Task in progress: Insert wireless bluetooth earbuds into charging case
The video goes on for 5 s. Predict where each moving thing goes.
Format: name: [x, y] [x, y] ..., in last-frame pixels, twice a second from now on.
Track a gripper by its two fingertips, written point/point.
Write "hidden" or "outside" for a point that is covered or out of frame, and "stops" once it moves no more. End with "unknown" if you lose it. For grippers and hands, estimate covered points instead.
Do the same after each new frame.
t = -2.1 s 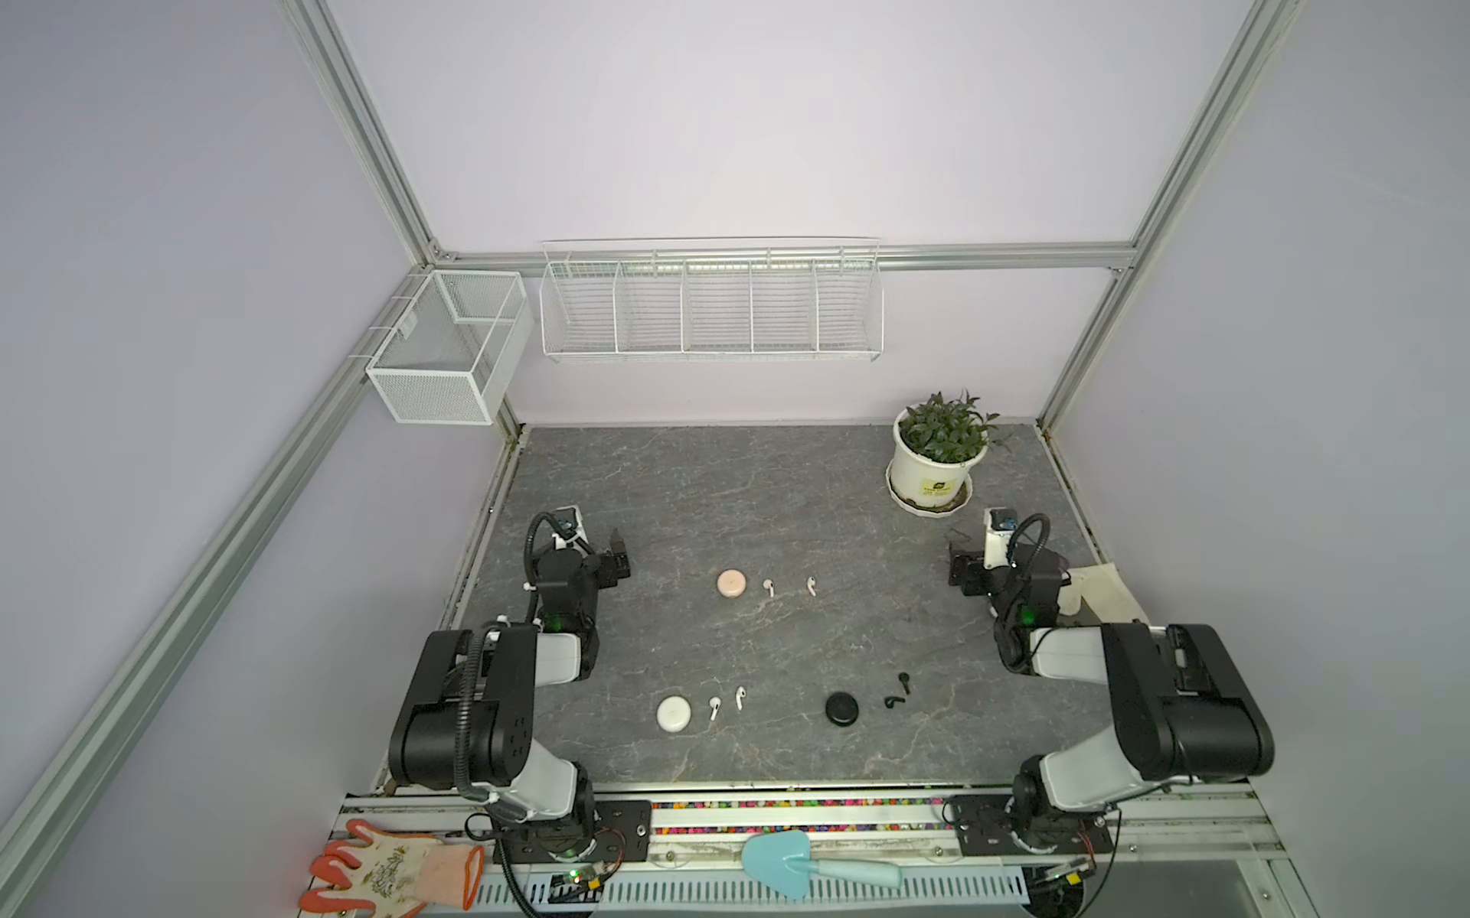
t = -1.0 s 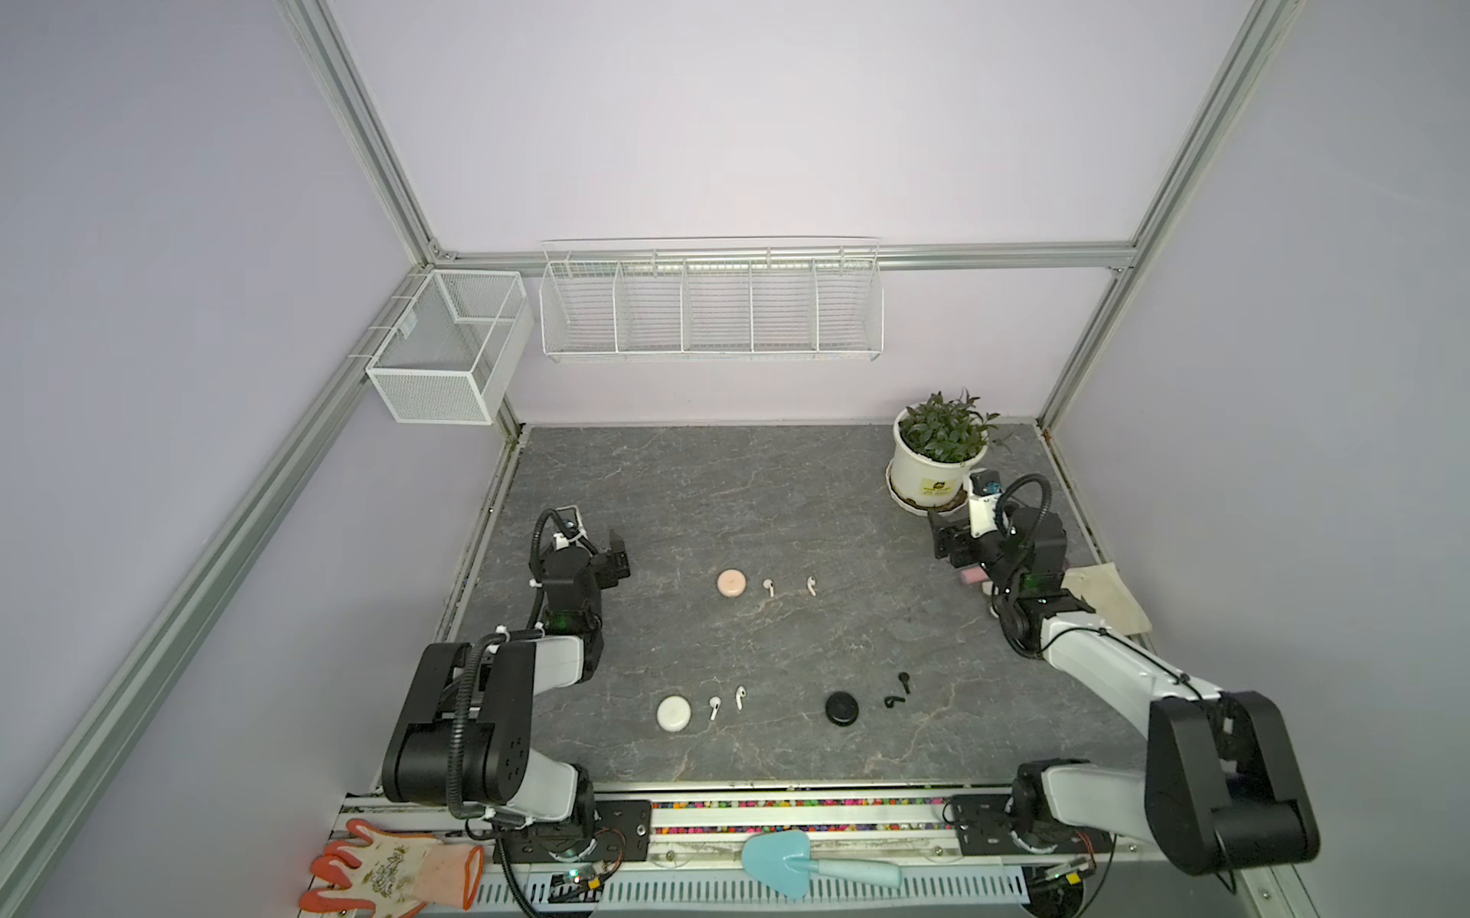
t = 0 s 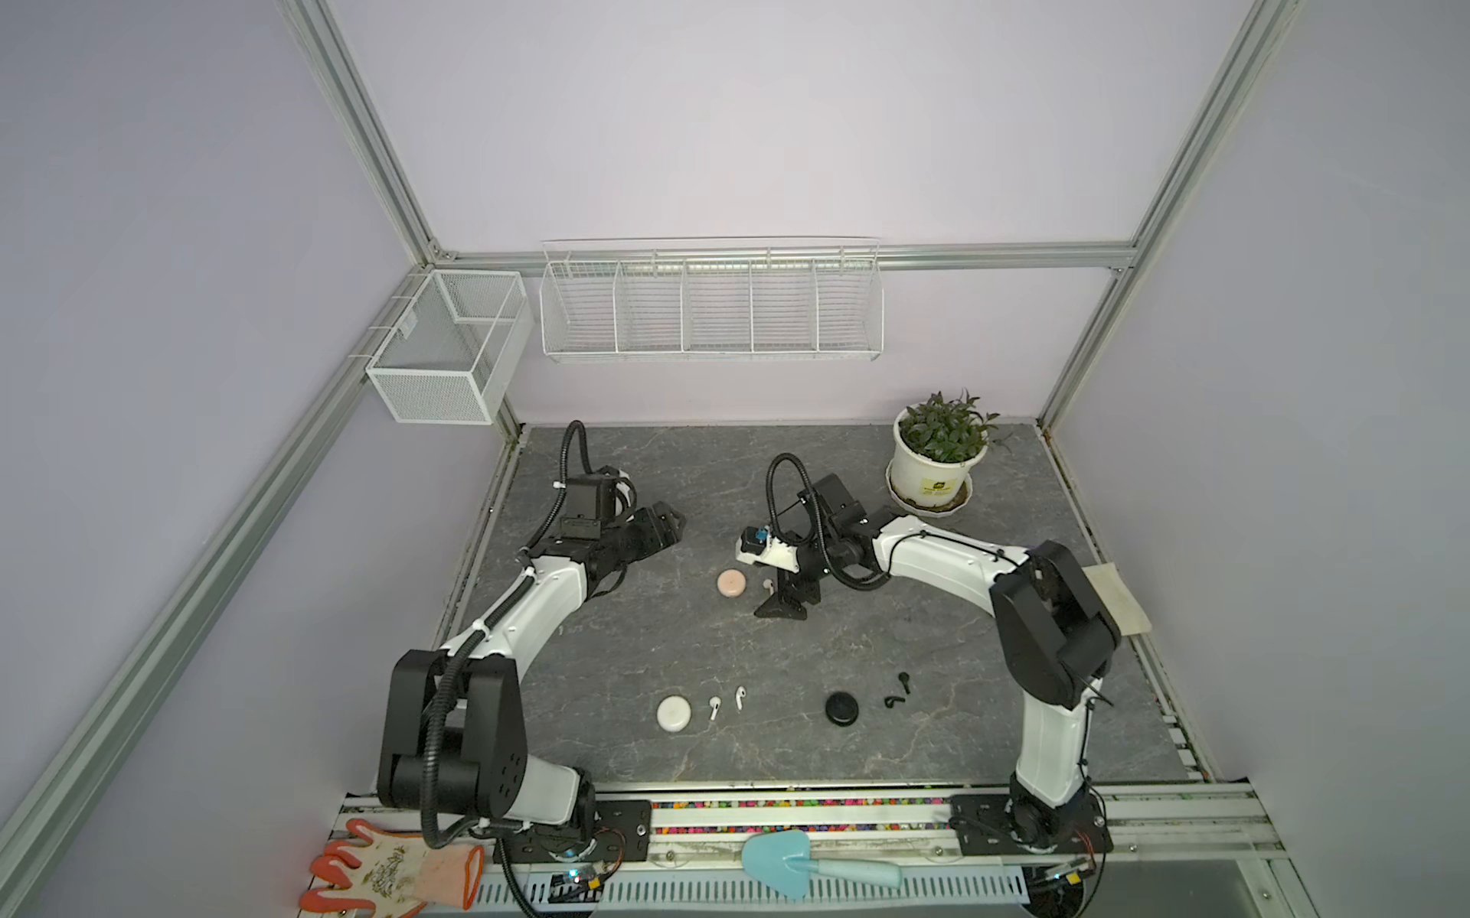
pink round charging case: [730, 583] [730, 583] [730, 583] [730, 582] [729, 581] [728, 577] [728, 565] [727, 563] stops
robot's left gripper: [645, 539]/[684, 520] [661, 558]/[694, 537] [664, 557]/[696, 535] [665, 566]/[696, 543] [657, 575]/[687, 551] [664, 601]/[689, 576] [700, 580]/[716, 564] [706, 569]/[719, 557] [716, 564]/[724, 556] stops
robot's right gripper: [755, 613]/[756, 564] [738, 601]/[736, 555] [730, 601]/[729, 561] [732, 596]/[731, 564] [729, 592]/[730, 567] [726, 588]/[729, 563] [723, 577]/[727, 550] [724, 578]/[728, 551] [727, 570]/[732, 543] stops

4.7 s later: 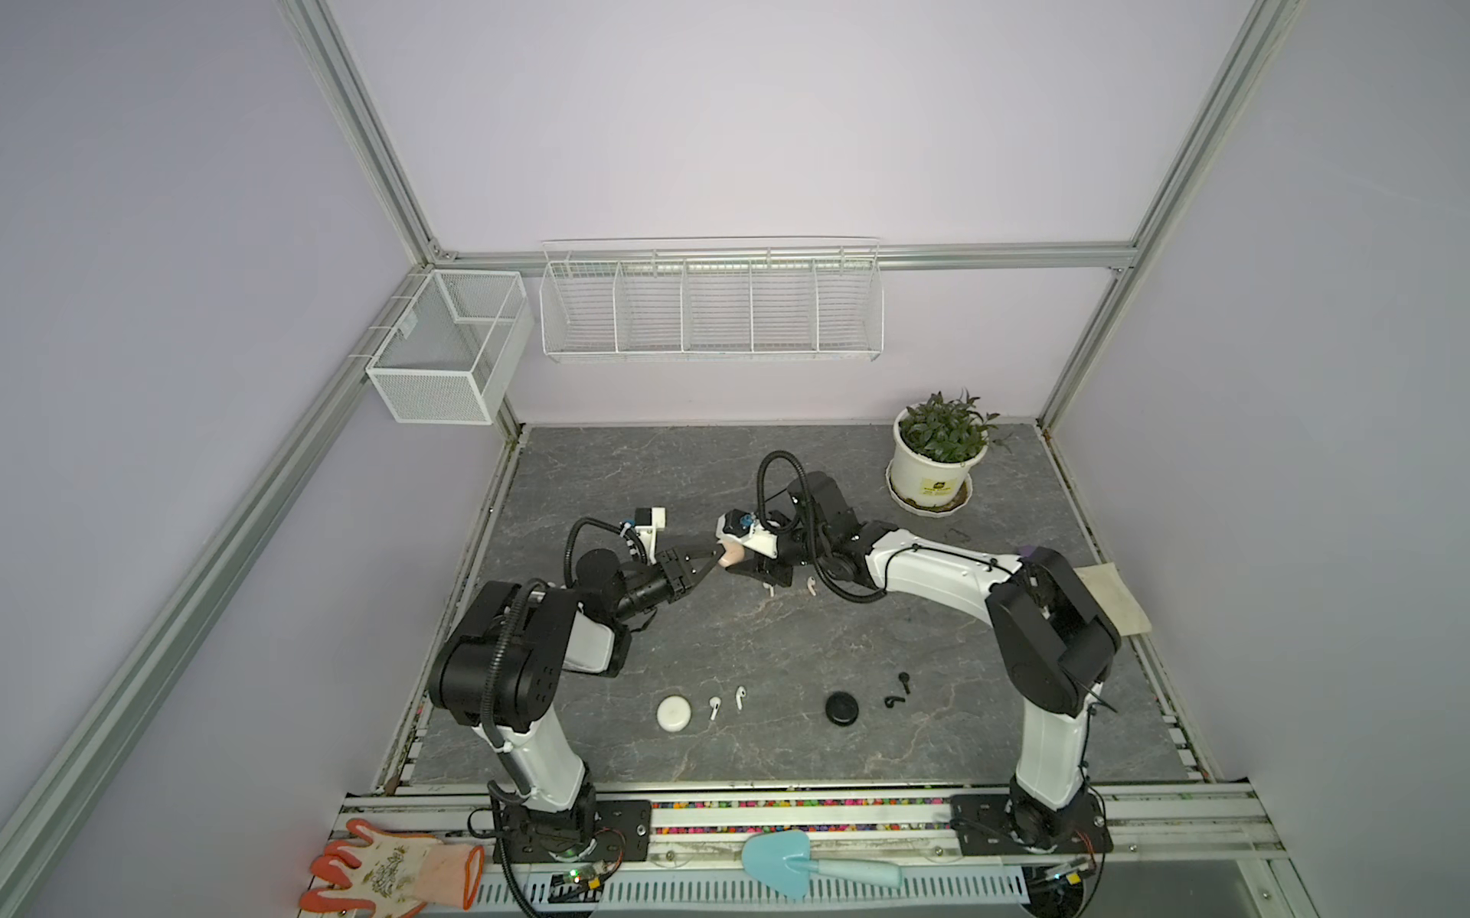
robot's left gripper: [720, 555]/[724, 551] [722, 557]/[726, 554] [722, 556]/[725, 553] [724, 557]/[728, 554] [724, 555]/[727, 553] [732, 555]/[734, 554] [746, 567]/[750, 571] stops
robot's right gripper: [727, 565]/[732, 537] [727, 565]/[732, 537] [727, 564]/[732, 536] [727, 563]/[732, 536] [725, 559]/[730, 532] [742, 571]/[751, 522] [787, 590]/[797, 542] [764, 574]/[773, 529] [757, 560]/[766, 518] [758, 550]/[769, 508] [760, 549]/[772, 505]

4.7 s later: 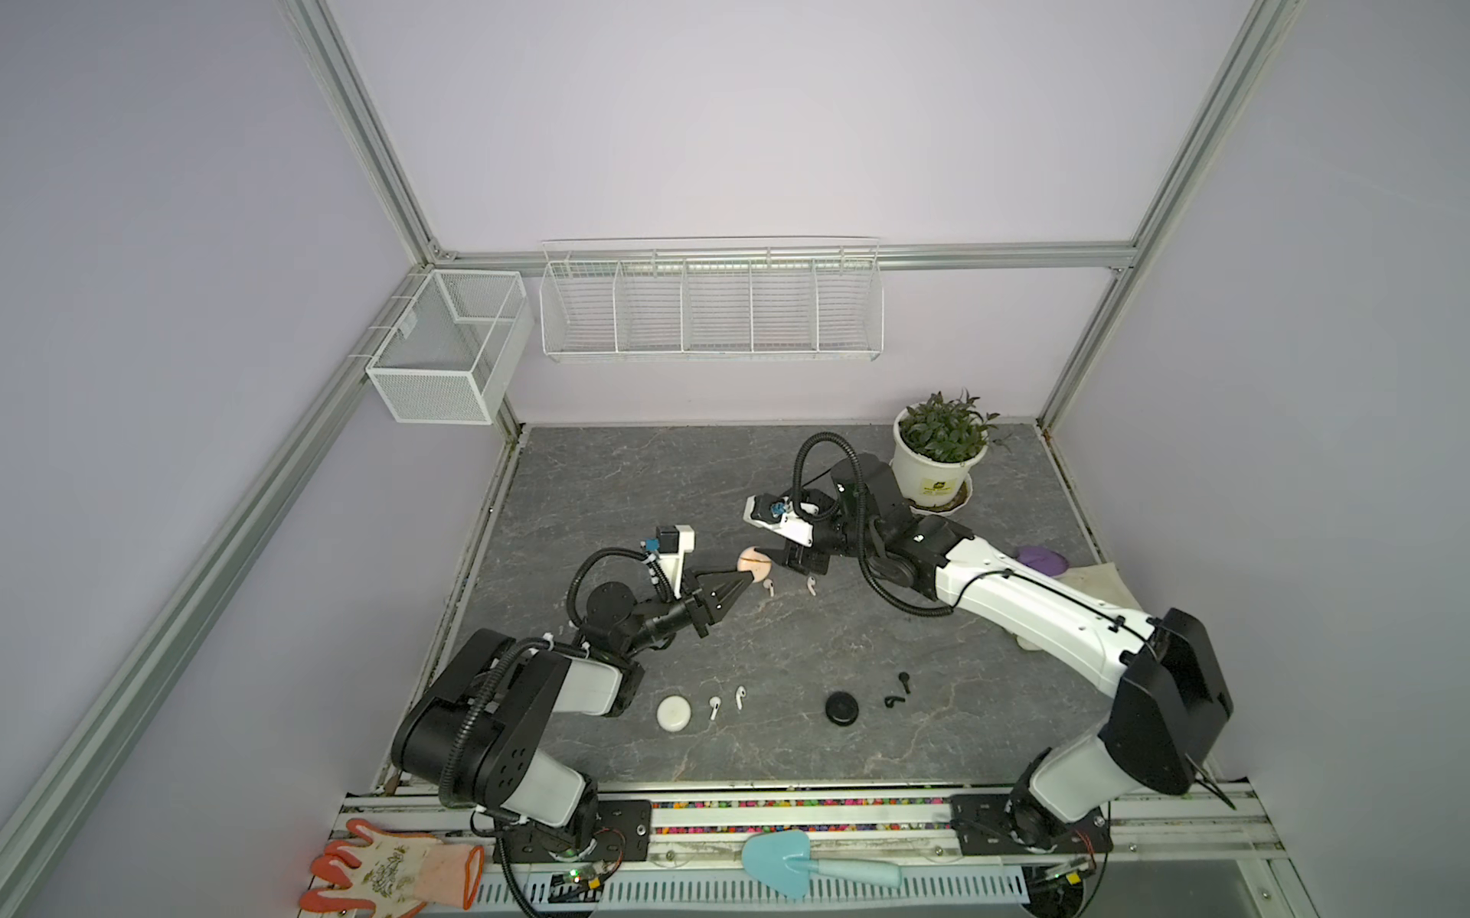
robot's right gripper: [758, 546]/[770, 504] [766, 551]/[778, 507] [762, 563]/[771, 519] [761, 558]/[771, 517] [761, 553]/[772, 510] [762, 549]/[775, 503] [760, 541]/[777, 492] [788, 537]/[813, 495] [795, 533]/[823, 498] [799, 581]/[810, 529] [774, 568]/[783, 517]

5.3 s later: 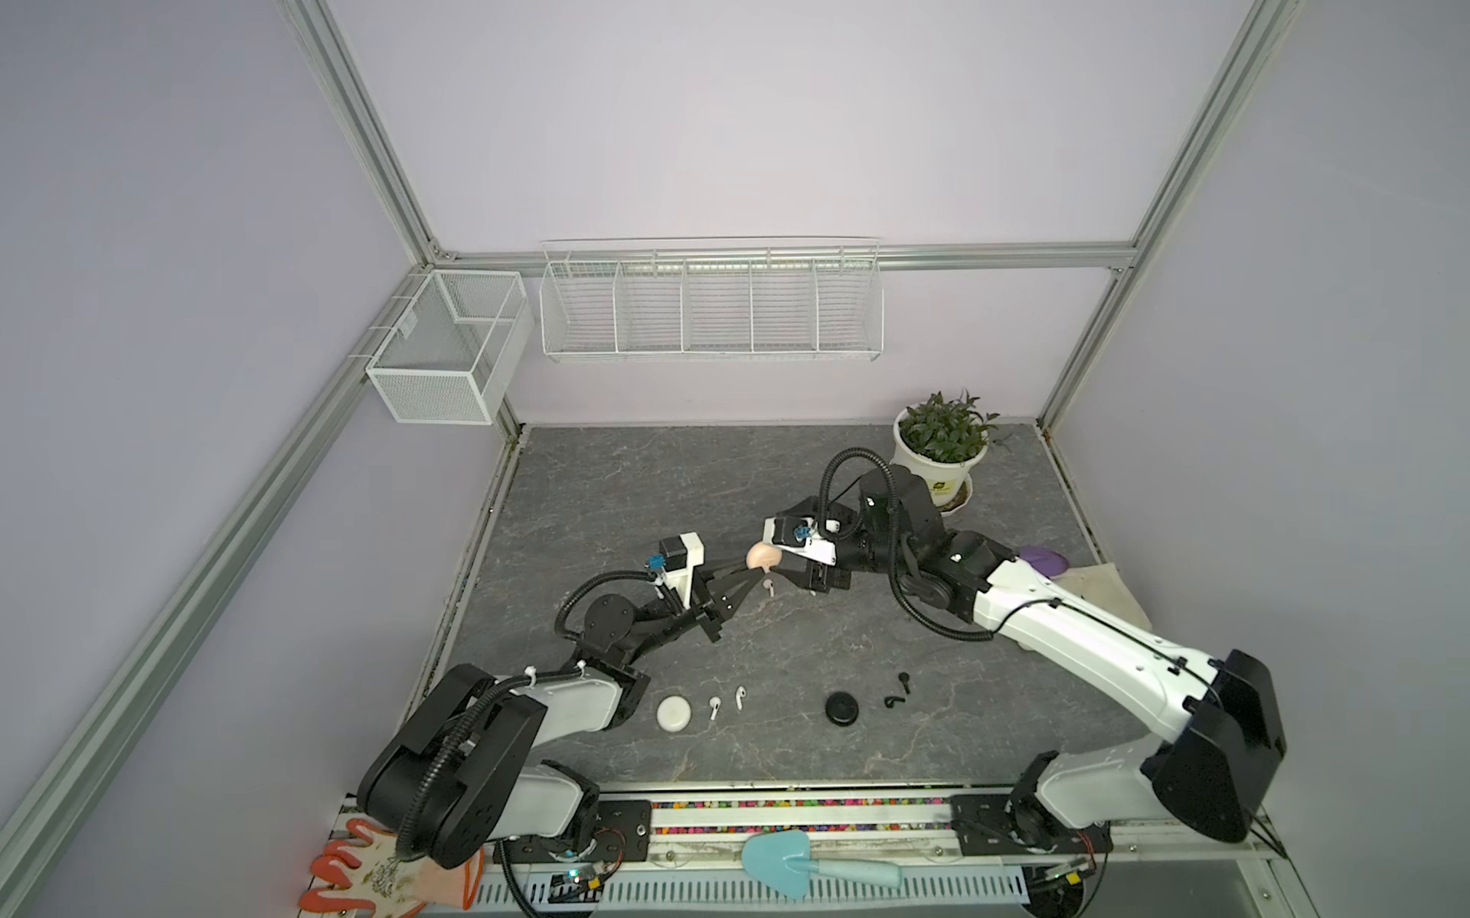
robot's left gripper: [755, 561]/[761, 571] [752, 560]/[759, 569] [754, 567]/[760, 577] [735, 574]/[743, 582] stops
robot's right gripper: [774, 564]/[783, 514] [771, 549]/[781, 502] [769, 532]/[783, 486] [800, 514]/[828, 495] [765, 561]/[789, 551] [759, 570]/[782, 561] [759, 580]/[777, 571] stops

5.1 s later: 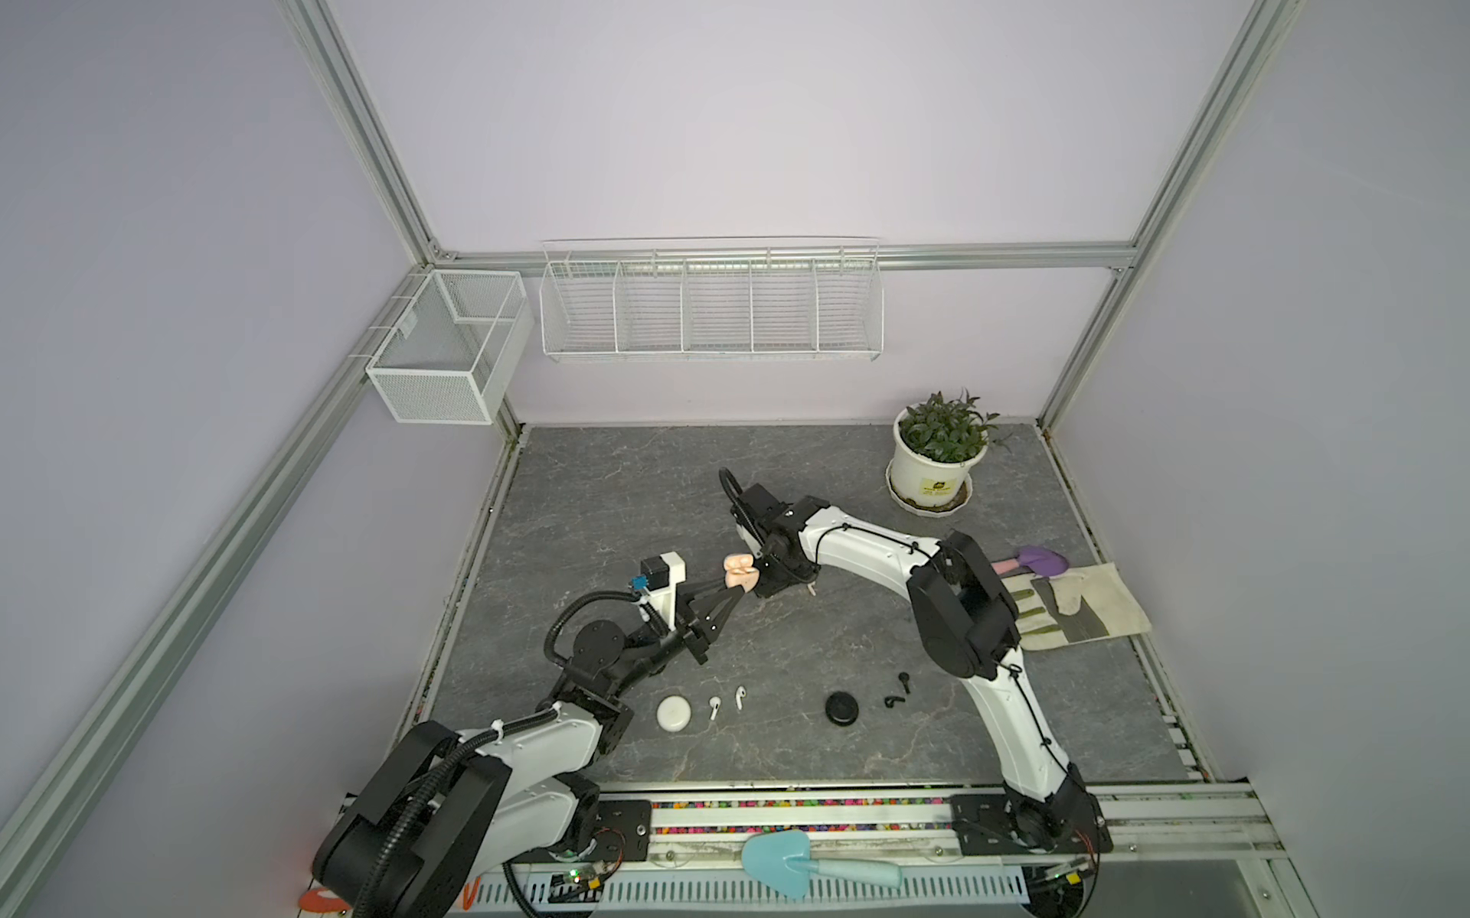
robot's right gripper: [759, 582]/[770, 577] [759, 582]/[770, 577] [767, 583]/[777, 578] [772, 572]/[789, 565] [772, 576]/[791, 568] [786, 580]/[803, 573] [785, 573]/[801, 567] [782, 573]/[798, 567] [775, 576]/[791, 569] [769, 579]/[785, 573] [765, 579]/[779, 574]

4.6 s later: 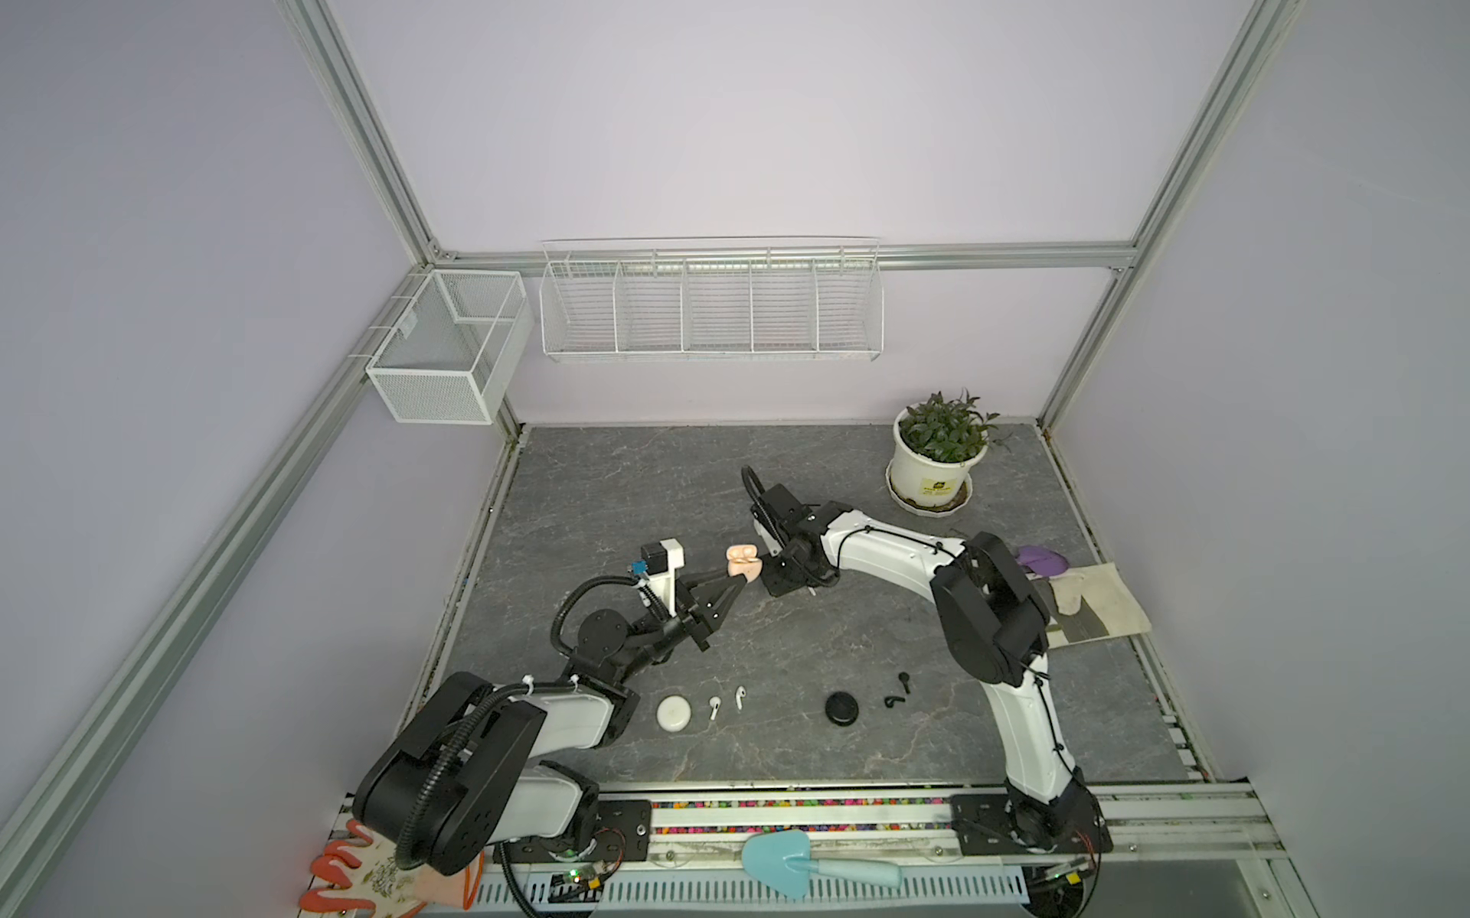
pink round charging case: [742, 562] [742, 562] [742, 562] [742, 562] [742, 562] [742, 562] [742, 562] [740, 562] [740, 528] [742, 510] [744, 512]
robot's left gripper: [736, 571]/[742, 578] [736, 572]/[742, 578] [735, 572]/[742, 579] [735, 572]/[741, 578] [735, 572]/[741, 578] [735, 572]/[741, 578] [734, 573]/[741, 579] [734, 571]/[740, 578] [733, 538]/[740, 545] [736, 520]/[743, 526] [738, 522]/[745, 529]
robot's right gripper: [768, 580]/[784, 574] [766, 579]/[779, 574] [767, 579]/[779, 574] [772, 579]/[782, 575] [770, 580]/[784, 574] [773, 579]/[784, 574] [774, 578]/[784, 574] [781, 575]/[790, 572] [797, 522]/[807, 519] [810, 486]/[820, 484] [770, 468]/[779, 466]

